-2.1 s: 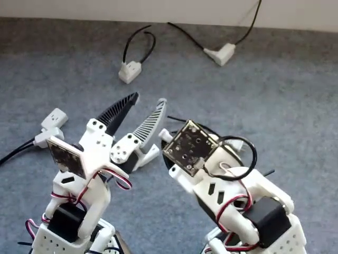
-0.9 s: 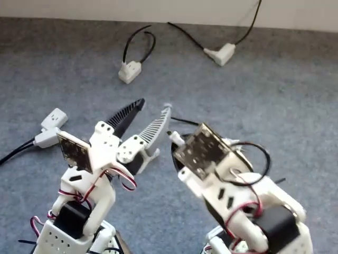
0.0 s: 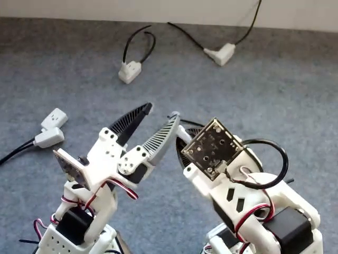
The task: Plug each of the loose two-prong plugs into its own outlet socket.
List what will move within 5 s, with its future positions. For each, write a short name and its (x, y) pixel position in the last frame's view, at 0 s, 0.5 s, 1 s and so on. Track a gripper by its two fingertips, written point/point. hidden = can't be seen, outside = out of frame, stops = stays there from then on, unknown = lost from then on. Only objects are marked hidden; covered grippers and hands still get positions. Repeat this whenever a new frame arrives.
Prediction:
white two-prong plug with black cord: (184, 135) (192, 135) (197, 133) hidden hidden hidden hidden hidden hidden hidden hidden
left gripper: (152, 104)/(176, 113) (158, 114)/(177, 123) (134, 103)/(157, 104) (87, 123)/(107, 117) (59, 134)/(76, 124) stops
right gripper: (177, 138)/(188, 129) (184, 136)/(194, 127) (189, 134)/(200, 125) (172, 128)/(182, 121) (156, 133)/(166, 127) (149, 146)/(160, 141) (149, 149)/(160, 143) (149, 149)/(160, 143) (150, 146)/(160, 140) (151, 143)/(161, 138) (151, 142)/(161, 136)

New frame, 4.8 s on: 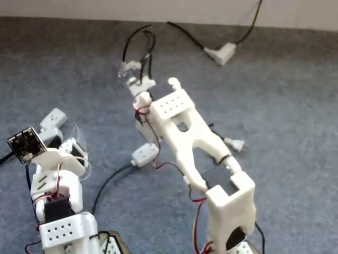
left gripper: (58, 134)/(76, 124) (58, 134)/(76, 124) (59, 134)/(76, 124) (59, 134)/(77, 125) (61, 134)/(79, 125) (62, 134)/(80, 125) (73, 135)/(94, 130) (91, 122)/(112, 119) (128, 143)/(140, 153) (141, 119)/(152, 131) (146, 82)/(158, 91)
right gripper: (151, 142)/(161, 136) (150, 143)/(160, 137) (149, 146)/(161, 138) (147, 142)/(162, 133) (145, 133)/(163, 124) (143, 124)/(163, 114) (172, 88)/(194, 80) (227, 103)/(249, 101) (249, 133)/(271, 134) (251, 144)/(273, 146) (251, 150)/(272, 152)

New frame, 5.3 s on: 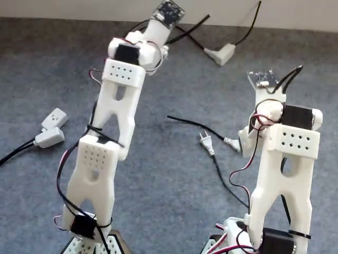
white outlet socket with black cord: (49, 138) (49, 138) (49, 138) (49, 138) (50, 138) (53, 136) (56, 134) (57, 132) hidden hidden (58, 134)
left gripper: (149, 60)/(162, 68) (127, 62)/(143, 71) (73, 57)/(98, 62) (51, 99)/(68, 110) (34, 132)/(45, 148) (40, 130)/(50, 146) (45, 128)/(55, 144) (47, 127)/(57, 142) (52, 131)/(66, 144) (54, 131)/(66, 144) (52, 130)/(61, 143)
right gripper: (250, 154)/(271, 156) (250, 161)/(270, 164) (240, 170)/(259, 173) (237, 172)/(256, 173) (234, 173)/(255, 174) stops

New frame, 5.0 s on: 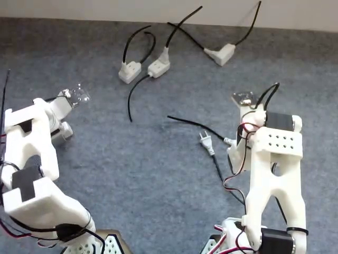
white outlet socket with black cord: (58, 134) (68, 138) (111, 138) (145, 137) (143, 136) (143, 137) (139, 134) (134, 131) stops
left gripper: (52, 130)/(61, 143) (57, 133)/(66, 146) (102, 134)/(114, 146) (138, 131)/(154, 142) (114, 118)/(136, 126) (113, 123)/(133, 131) (110, 125)/(129, 132) (90, 114)/(110, 119) (80, 104)/(104, 101) (85, 119)/(107, 111) (87, 118)/(108, 111)
right gripper: (234, 173)/(255, 174) (234, 173)/(255, 174) (239, 174)/(259, 175) (242, 175)/(262, 177) (242, 174)/(262, 176) (242, 175)/(261, 177) (241, 177)/(260, 179) (240, 175)/(260, 177) (235, 161)/(255, 160) (210, 155)/(229, 148) (207, 162)/(226, 155)

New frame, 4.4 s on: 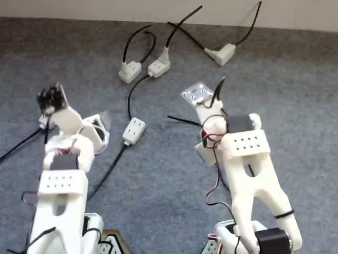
left gripper: (84, 120)/(107, 112) (87, 118)/(107, 111) (89, 117)/(108, 110) (89, 117)/(108, 111) (89, 117)/(108, 111) (89, 117)/(108, 111) (89, 117)/(108, 111) (89, 117)/(108, 111) (89, 117)/(108, 111) (92, 117)/(111, 111) (97, 115)/(116, 108)
right gripper: (210, 153)/(230, 146) (207, 161)/(227, 154) (205, 165)/(224, 158) (204, 156)/(224, 151) (203, 151)/(222, 147) (203, 150)/(220, 145) (201, 150)/(216, 143) (202, 150)/(215, 143) (203, 138)/(214, 132) (192, 121)/(204, 113) (175, 130)/(190, 117)

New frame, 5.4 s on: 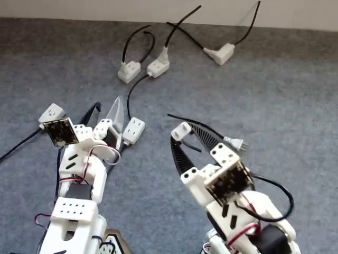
white two-prong plug with black cord: (182, 132) (181, 129) (182, 128) (181, 135) (180, 140) (180, 140) (180, 138) (178, 134) (154, 141) (115, 156) (83, 168)
left gripper: (99, 103)/(119, 96) (130, 63)/(156, 66) (161, 106)/(188, 121) (163, 105)/(190, 117) (155, 92)/(181, 99) (152, 89)/(177, 95) (154, 92)/(178, 98) (157, 98)/(181, 105) (119, 103)/(142, 103) (53, 108)/(75, 97) (1, 112)/(21, 92)
right gripper: (173, 136)/(187, 122) (173, 132)/(187, 120) (173, 132)/(188, 120) (173, 139)/(186, 127) (174, 144)/(186, 133) (174, 144)/(186, 134) (174, 143)/(186, 133) (173, 141)/(185, 131) (170, 143)/(181, 134) (163, 149)/(176, 140) (158, 153)/(172, 144)

